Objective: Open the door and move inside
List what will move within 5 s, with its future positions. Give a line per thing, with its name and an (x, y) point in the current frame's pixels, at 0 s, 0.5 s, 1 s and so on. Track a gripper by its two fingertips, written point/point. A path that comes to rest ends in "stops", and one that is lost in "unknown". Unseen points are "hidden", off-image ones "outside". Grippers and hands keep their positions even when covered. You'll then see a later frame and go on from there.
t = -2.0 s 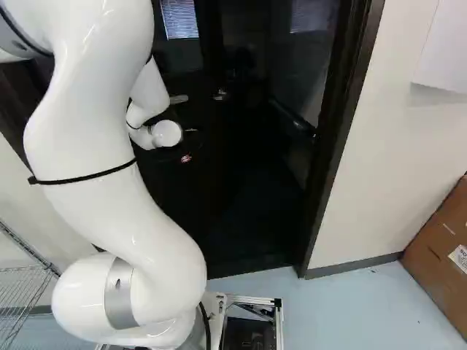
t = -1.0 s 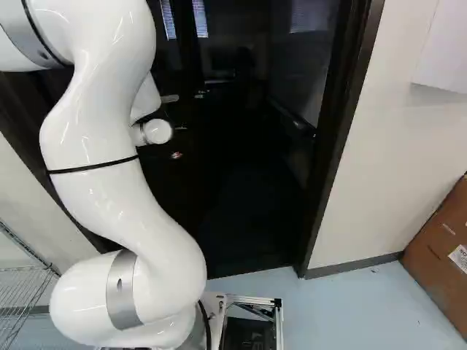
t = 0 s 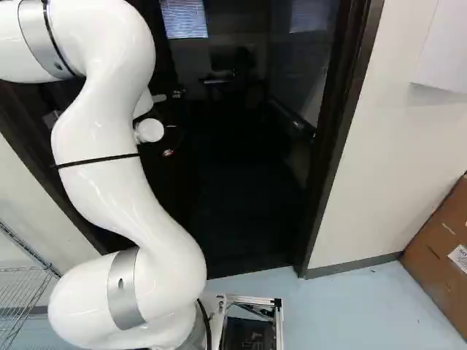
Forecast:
dark brown door: (135, 112) (128, 111) (122, 110) (115, 110) (111, 110) (108, 110) (105, 110) (102, 111) (99, 111) (97, 111) (95, 111)
black robot gripper: (157, 113)/(166, 113) (153, 113)/(162, 113) (150, 114)/(158, 114) (145, 115)/(153, 115) (149, 115)/(157, 115) (155, 114)/(163, 114) (160, 113)/(169, 113) (167, 113)/(177, 113) (174, 112)/(184, 112) (180, 112)/(190, 112) (185, 112)/(196, 112)

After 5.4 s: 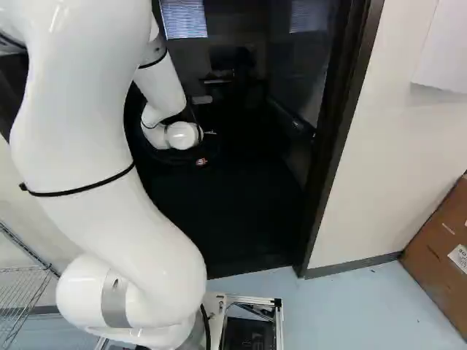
dark brown door: (93, 112) (91, 112) (89, 112) (88, 113) (86, 113) (82, 116) (77, 120) (68, 127) (58, 136) (46, 148) (33, 161)

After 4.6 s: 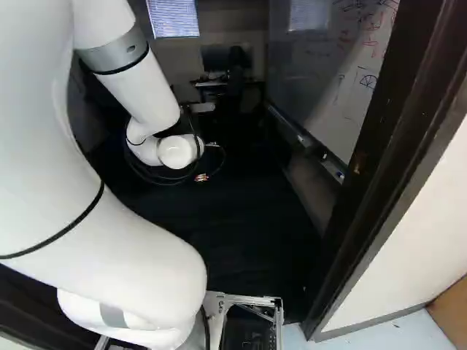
dark brown door: (43, 150) (31, 164) (18, 182) (10, 201) (4, 223) (2, 241) hidden hidden hidden hidden hidden

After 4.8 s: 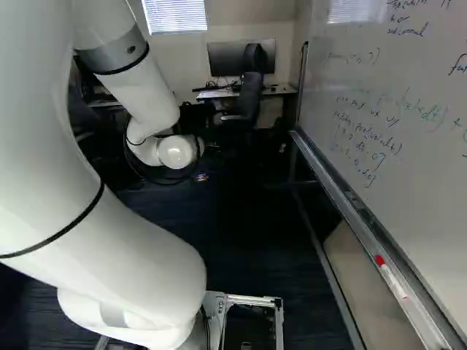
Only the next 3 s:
black robot gripper: (190, 115)/(203, 115) (190, 115)/(203, 115) (190, 115)/(203, 115) (190, 117)/(203, 117) (190, 124)/(204, 124) (189, 134)/(204, 134) (188, 140)/(204, 140)

